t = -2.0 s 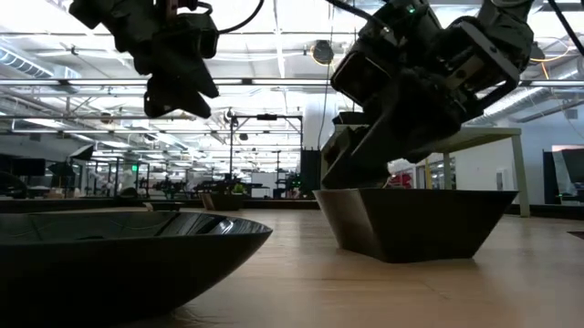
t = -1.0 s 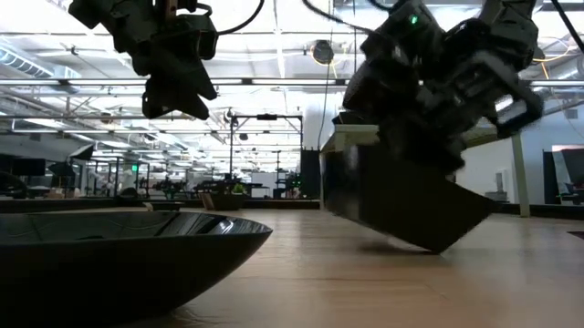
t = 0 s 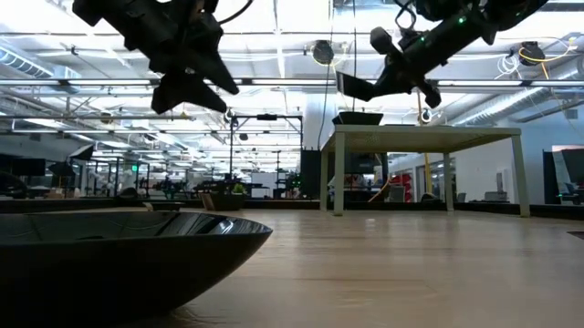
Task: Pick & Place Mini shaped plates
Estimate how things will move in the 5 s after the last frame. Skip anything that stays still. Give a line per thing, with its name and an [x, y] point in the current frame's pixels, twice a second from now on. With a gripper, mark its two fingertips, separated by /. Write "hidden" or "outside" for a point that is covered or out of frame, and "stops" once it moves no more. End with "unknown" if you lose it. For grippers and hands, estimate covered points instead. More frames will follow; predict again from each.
black hexagonal bowl: [356, 87] [354, 99] [352, 110] [353, 116] stops
robot's left gripper: [229, 110]/[237, 92] [240, 104]/[250, 87] [241, 107]/[251, 91] [241, 106]/[250, 89] [242, 105]/[248, 89] [239, 102]/[244, 84] [239, 102]/[244, 84] [236, 107]/[240, 89] [226, 116]/[231, 100] stops
robot's right gripper: [371, 95]/[371, 95] [369, 109]/[370, 109] [368, 108]/[370, 111] [365, 87]/[373, 94] [368, 62]/[368, 74] outside/[544, 150] outside/[571, 212] outside/[572, 200] outside outside outside

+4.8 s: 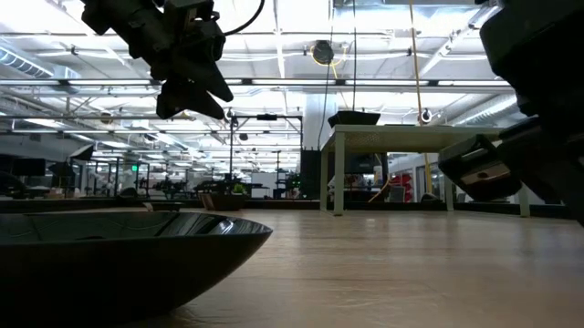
shallow black mini plate: hidden [582, 237] [443, 138] [388, 87] [391, 101] [394, 114] [395, 119] [396, 121] stops
robot's left gripper: [226, 117]/[231, 100] [226, 116]/[231, 100] [226, 116]/[232, 100] [229, 118]/[236, 103] [256, 90]/[264, 73] [258, 89]/[266, 73] [258, 91]/[266, 75] [258, 91]/[266, 75] [259, 90]/[267, 73] [76, 132]/[70, 104] outside
robot's right gripper: outside outside [419, 128]/[419, 128] [398, 86]/[398, 86] [408, 113]/[408, 113] [405, 117]/[405, 117] [405, 121]/[405, 121] [405, 119]/[407, 121] [378, 66]/[386, 71] [365, 39]/[369, 45] [365, 41]/[369, 47]

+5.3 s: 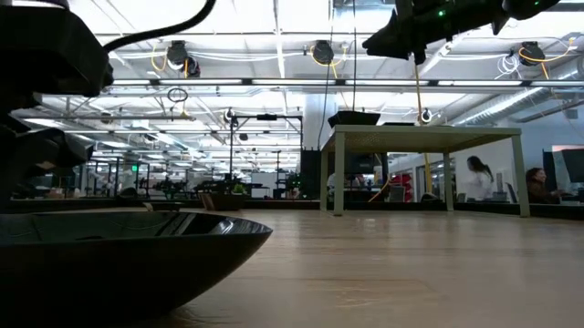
black square mini plate: hidden hidden [176, 146] [301, 170] [329, 196] [330, 214] stops
robot's left gripper: outside outside [195, 136]/[194, 135] [303, 164]/[303, 164] [330, 173]/[330, 173] [323, 165]/[324, 163] [283, 110]/[285, 104] [263, 53]/[266, 43] [253, 30]/[255, 18] [248, 37]/[250, 26] [242, 45]/[244, 35]
robot's right gripper: [365, 46]/[369, 52] [367, 56]/[371, 61] [366, 56]/[371, 61] [366, 56]/[370, 61] [366, 56]/[370, 62] [366, 58]/[370, 64] [346, 83]/[350, 91] [348, 122]/[359, 130] [350, 188]/[366, 198] [334, 210]/[350, 220] [344, 222]/[348, 224]

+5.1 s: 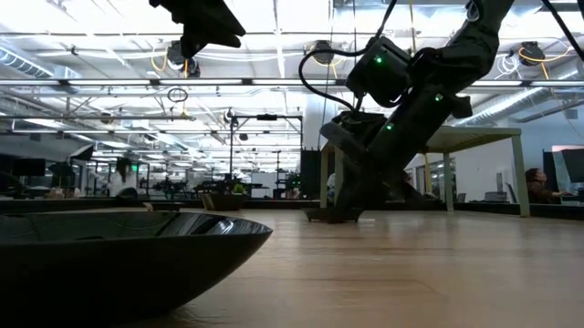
black square mini plate: [332, 215] [329, 155] [349, 88] [376, 87] [392, 110] [396, 117] [398, 121] stops
robot's left gripper: [242, 45]/[244, 35] [242, 45]/[244, 35] [242, 45]/[244, 35] [242, 45]/[244, 35] [242, 48]/[244, 39] [242, 49]/[244, 39] [242, 49]/[244, 39] [185, 126]/[189, 127] [167, 196]/[174, 199] [171, 205]/[178, 207] [169, 207]/[176, 209]
robot's right gripper: [342, 221]/[343, 221] [326, 161]/[326, 162] [343, 70]/[343, 70] [387, 90]/[387, 90] [398, 113]/[398, 113] [400, 117]/[400, 117] [393, 104]/[400, 110] [376, 69]/[382, 75] stops

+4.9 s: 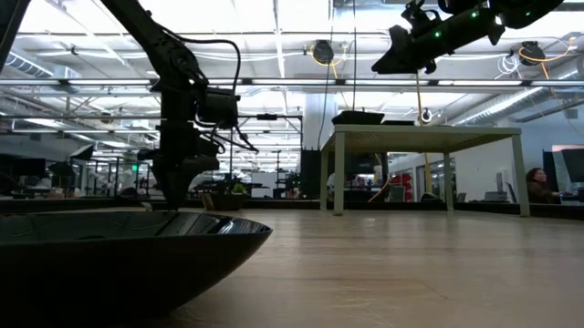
black square mini plate: [163, 207] [162, 207] [255, 186] [311, 177] [304, 210] [306, 213] [306, 213] [306, 213] [308, 214] [314, 190] [328, 89]
robot's left gripper: [171, 205]/[177, 207] [174, 213]/[174, 213] [261, 179]/[262, 179] [315, 175]/[314, 176] [313, 191]/[313, 192] [290, 151]/[291, 162] [252, 59]/[261, 58] [230, 11]/[238, 5] stops
robot's right gripper: [374, 69]/[380, 72] [374, 70]/[380, 73] [374, 70]/[380, 73] [372, 72]/[378, 76] [358, 54]/[361, 60] [355, 65]/[359, 76] [341, 147]/[352, 157] [316, 188]/[328, 199] [319, 212]/[330, 219] [317, 202]/[317, 202] [323, 78]/[323, 79]

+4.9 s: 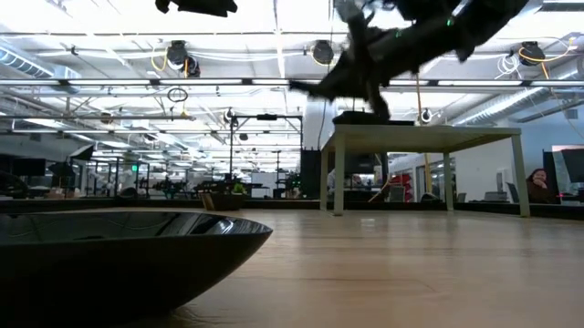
black square mini plate: [313, 89] [390, 90] [394, 112] [398, 120] stops
dark faceted mini bowl: [223, 201] [223, 201] [223, 201] [223, 201] [223, 201] [223, 201] [223, 201] [225, 201] [236, 202] [243, 203] [245, 203]
robot's left gripper: [229, 14]/[237, 9] [229, 14]/[237, 9] [229, 14]/[236, 10] [229, 14]/[236, 10] [228, 17]/[235, 13] [240, 96]/[249, 92] [227, 173]/[236, 173] [221, 200]/[230, 201] [235, 202]/[244, 200] [261, 193]/[269, 186] [263, 179]/[278, 177]
robot's right gripper: [312, 96]/[312, 96] [392, 88]/[392, 88] [401, 112]/[401, 112] [399, 118]/[400, 119] [396, 100]/[407, 104] [398, 66]/[408, 69] [397, 67]/[408, 70] [397, 67]/[408, 70] [397, 67]/[408, 70] [398, 70]/[408, 73] [398, 74]/[409, 77]

